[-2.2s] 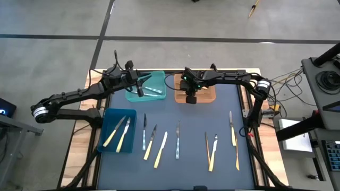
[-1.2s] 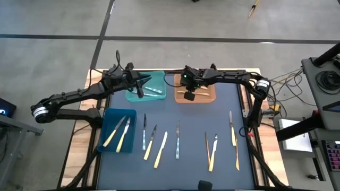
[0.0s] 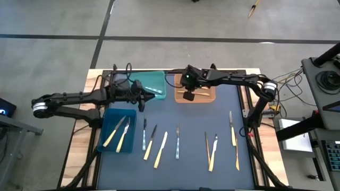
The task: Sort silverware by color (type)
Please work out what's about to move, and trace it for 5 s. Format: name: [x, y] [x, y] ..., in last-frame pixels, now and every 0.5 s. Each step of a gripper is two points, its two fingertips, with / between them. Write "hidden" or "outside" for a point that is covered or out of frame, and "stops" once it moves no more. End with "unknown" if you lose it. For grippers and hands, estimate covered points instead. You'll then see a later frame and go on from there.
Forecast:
robot's left gripper: [155, 95]/[155, 96] [155, 103]/[155, 104] [156, 108]/[157, 109] [150, 110]/[150, 111] [147, 107]/[146, 109] [148, 106]/[148, 108] [151, 106]/[151, 107] [151, 105]/[151, 106] [151, 105]/[151, 106] [151, 101]/[151, 102] [151, 100]/[151, 102]
robot's right gripper: [185, 86]/[185, 86] [182, 91]/[182, 91] [176, 91]/[176, 91] [176, 95]/[176, 95] [181, 100]/[181, 100] [188, 115]/[188, 115] [200, 129]/[200, 129] [219, 131]/[219, 131] [229, 127]/[229, 127] [230, 128]/[233, 126] [229, 127]/[234, 125]

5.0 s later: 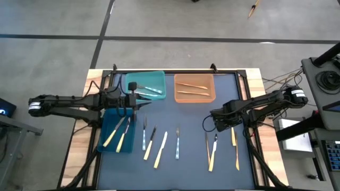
cream-handled knife: [232, 129] [232, 129] [231, 129] [229, 129] [227, 128] [227, 128] [227, 128] [226, 128] [218, 122] [204, 115] [187, 112]
robot's right gripper: [229, 127]/[234, 125] [232, 127]/[234, 126] [234, 127]/[234, 127] [225, 124]/[225, 124] [226, 125]/[228, 124] [226, 127]/[230, 125] [224, 129]/[228, 127] [225, 127]/[225, 127] [222, 122]/[223, 122] [200, 115]/[200, 115] [187, 112]/[187, 112]

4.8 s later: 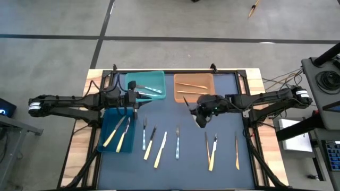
cream-handled knife: [191, 112] [180, 112] [173, 122] [166, 121] [164, 120] [163, 121] [164, 122] [164, 122] [160, 114] stops
robot's left gripper: [151, 98]/[152, 100] [152, 98]/[152, 99] [151, 109]/[151, 111] [158, 113]/[157, 115] [161, 113]/[159, 119] [166, 117]/[163, 124] [165, 121]/[161, 127] [166, 123]/[162, 129] [165, 125]/[161, 130] [165, 123]/[163, 127] [165, 123]/[165, 123]
robot's right gripper: [191, 113]/[191, 113] [180, 114]/[180, 113] [173, 123]/[172, 123] [166, 122]/[165, 122] [162, 120]/[162, 119] [162, 121]/[162, 120] [162, 120]/[161, 120] [162, 121]/[162, 120] [160, 115]/[159, 114] stops

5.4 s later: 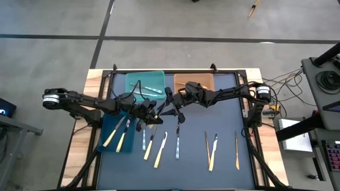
cream-handled knife: [157, 116] [152, 115] [143, 117] [132, 120] [116, 119] [116, 123] [116, 125] [117, 127] stops
robot's left gripper: [162, 122]/[162, 122] [156, 122]/[156, 122] [148, 123]/[148, 123] [135, 127]/[135, 127] [119, 124]/[119, 124] [115, 130]/[115, 130] [111, 132]/[111, 132] [111, 133]/[112, 133] [113, 133]/[114, 133] stops

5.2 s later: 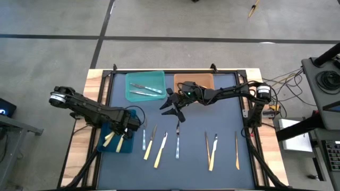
cream-handled knife: [114, 132] [114, 132] [114, 132] [114, 132] [115, 131] [121, 129] stops
robot's left gripper: [116, 132]/[117, 132] [118, 132]/[118, 132] [118, 132]/[118, 132] [118, 131]/[119, 132] [118, 131]/[119, 132] [117, 131]/[120, 134] [124, 128]/[124, 128] [124, 127]/[124, 127] [121, 126]/[121, 126] [119, 131]/[119, 131] [118, 133]/[118, 133]

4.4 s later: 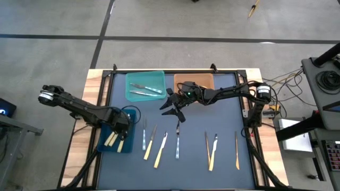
robot's left gripper: [119, 131]/[119, 131] [118, 133]/[118, 133] [118, 133]/[118, 133] [115, 132]/[115, 132] [115, 134]/[115, 134] [116, 135]/[116, 135] [116, 135]/[116, 135] [130, 127]/[130, 127] [148, 119]/[148, 119] [149, 111]/[149, 111] [150, 108]/[150, 108]
robot's right gripper: [161, 114]/[160, 110] [161, 114]/[160, 110] [161, 114]/[160, 109] [161, 112]/[159, 108] [161, 112]/[159, 108] [161, 112]/[159, 108] [160, 113]/[159, 108] [164, 114]/[164, 112] [175, 124]/[175, 123] [188, 134]/[189, 133] [202, 144]/[203, 143]

